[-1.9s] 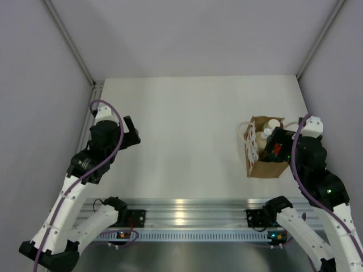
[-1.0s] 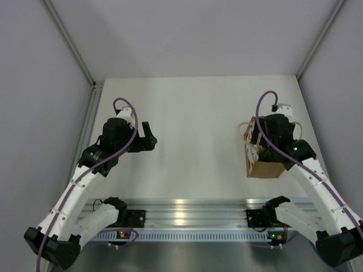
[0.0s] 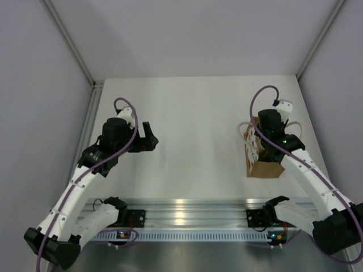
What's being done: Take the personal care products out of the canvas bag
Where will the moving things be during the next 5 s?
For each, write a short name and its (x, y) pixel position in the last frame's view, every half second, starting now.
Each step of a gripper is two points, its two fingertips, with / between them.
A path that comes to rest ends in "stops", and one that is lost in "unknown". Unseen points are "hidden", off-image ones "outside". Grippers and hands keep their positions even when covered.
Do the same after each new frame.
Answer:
cream pump soap bottle: (261, 142) (261, 142) hidden hidden hidden (261, 142) (260, 143) (260, 144) (260, 143) (260, 141) (262, 133)
robot's right gripper: (263, 128)/(271, 131) (263, 130)/(269, 133) (260, 131)/(268, 134) (261, 130)/(266, 132) (261, 129)/(266, 130) (261, 127)/(266, 128) (261, 127)/(266, 127) (261, 125)/(266, 125) (260, 124)/(266, 124) (261, 120)/(266, 120) (264, 106)/(270, 107)

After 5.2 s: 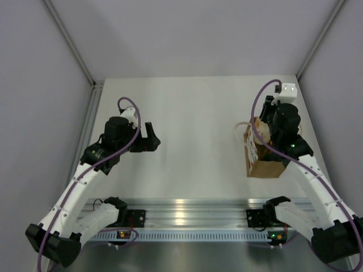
cream pump soap bottle: (263, 130) (257, 122) (248, 113) (237, 109) (221, 115) (204, 121) (199, 127) (200, 127) (200, 127) hidden hidden
robot's left gripper: (141, 142)/(159, 142) (140, 142)/(159, 142) (140, 141)/(159, 141) (139, 141)/(158, 141) (138, 141)/(158, 141) (138, 141)/(157, 140) (138, 141)/(157, 140) (138, 141)/(157, 140) (158, 138)/(175, 136) (203, 133)/(222, 135) (213, 135)/(232, 138)
robot's right gripper: (265, 103)/(271, 104) (262, 91)/(268, 91) (243, 87)/(248, 86) (226, 83)/(230, 81) (201, 90)/(205, 88) (189, 104)/(193, 102) (187, 112)/(193, 108) (193, 101)/(211, 94) (245, 102)/(268, 105) (279, 127)/(294, 132) (275, 131)/(285, 134)

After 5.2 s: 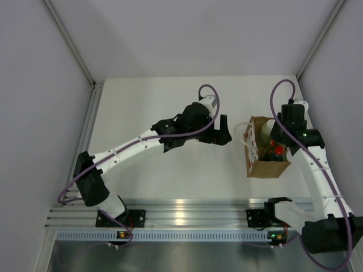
yellow bottle with red cap: (268, 151) (268, 151) (268, 151) (269, 149) (272, 144) (276, 135) (277, 119) (270, 104) (252, 99) (236, 101) (222, 106)
robot's left gripper: (212, 135)/(231, 139) (212, 135)/(231, 139) (212, 136)/(231, 139) (205, 135)/(224, 138) (190, 131)/(211, 135) (170, 138)/(191, 142) (167, 139)/(188, 142) (166, 138)/(188, 142) (164, 139)/(185, 143) (163, 142)/(184, 145) (160, 142)/(182, 145)
robot's right gripper: (275, 134)/(283, 137) (277, 136)/(283, 138) (277, 136)/(283, 138) (279, 134)/(285, 136) (282, 126)/(288, 128) (287, 111)/(293, 112) (287, 96)/(293, 96) (279, 79)/(285, 80) (259, 74)/(265, 74) (226, 80)/(231, 78) (214, 92)/(219, 91)

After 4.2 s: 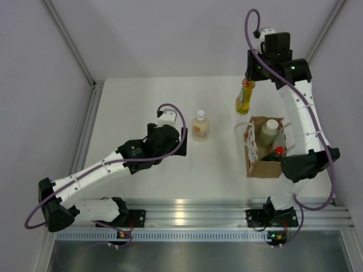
yellow bottle with red cap: (245, 97) (231, 103) (217, 109) (213, 112) stops
robot's left gripper: (163, 140)/(185, 143) (162, 143)/(183, 145) (160, 143)/(182, 145) (161, 143)/(182, 146) (164, 145)/(185, 149) (170, 147)/(190, 151) (164, 143)/(185, 149) (157, 152)/(178, 159) stops
robot's right gripper: (246, 74)/(252, 74) (220, 90)/(225, 88) (212, 93)/(217, 92) (208, 96)/(217, 94) (219, 88)/(236, 87) (264, 124)/(278, 127) (272, 147)/(284, 150) (276, 151)/(285, 154) (277, 148)/(283, 150) (277, 146)/(282, 148) (275, 145)/(281, 146)

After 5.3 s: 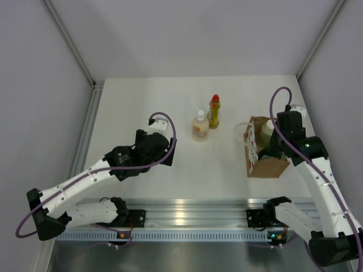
dark green bottle with red cap: (270, 153) (269, 145) (263, 133) (257, 120) (244, 114) (221, 131) (213, 141) (208, 144) stops
robot's left gripper: (149, 147)/(170, 153) (144, 145)/(166, 149) (141, 144)/(163, 148) (140, 144)/(162, 147) (139, 144)/(162, 147) (136, 143)/(159, 146) (135, 143)/(158, 145) (135, 143)/(158, 145) (136, 143)/(159, 145) (136, 143)/(159, 145) (139, 144)/(161, 147)
robot's right gripper: (275, 141)/(280, 143) (275, 128)/(281, 129) (277, 109)/(283, 110) (273, 93)/(279, 93) (246, 89)/(252, 89) (217, 109)/(223, 107) (210, 128)/(214, 126) (206, 130)/(211, 128) (199, 131)/(214, 126) (237, 108)/(259, 110) (265, 120)/(283, 126)

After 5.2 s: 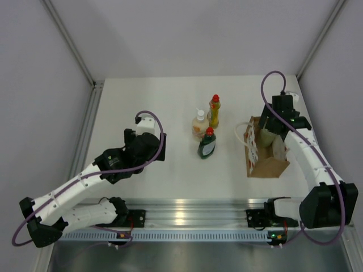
pale green bottle with white cap: (268, 133) (268, 133) (268, 133) (266, 134) (266, 132) (269, 121) (267, 101) (231, 95) (182, 113) (167, 130) (166, 138)
robot's left gripper: (139, 144)/(161, 147) (139, 144)/(161, 147) (139, 144)/(161, 147) (139, 144)/(162, 147) (139, 144)/(161, 147) (137, 143)/(159, 145) (135, 143)/(158, 144) (121, 140)/(144, 137) (115, 140)/(138, 135) (105, 140)/(127, 132) (105, 140)/(127, 132)
robot's right gripper: (264, 125)/(281, 130) (262, 125)/(279, 131) (260, 127)/(276, 132) (261, 129)/(274, 133) (262, 127)/(275, 131) (266, 116)/(281, 119) (264, 94)/(280, 95) (224, 88)/(238, 84) (173, 110)/(185, 102) (159, 130)/(169, 121) (158, 140)/(166, 131)

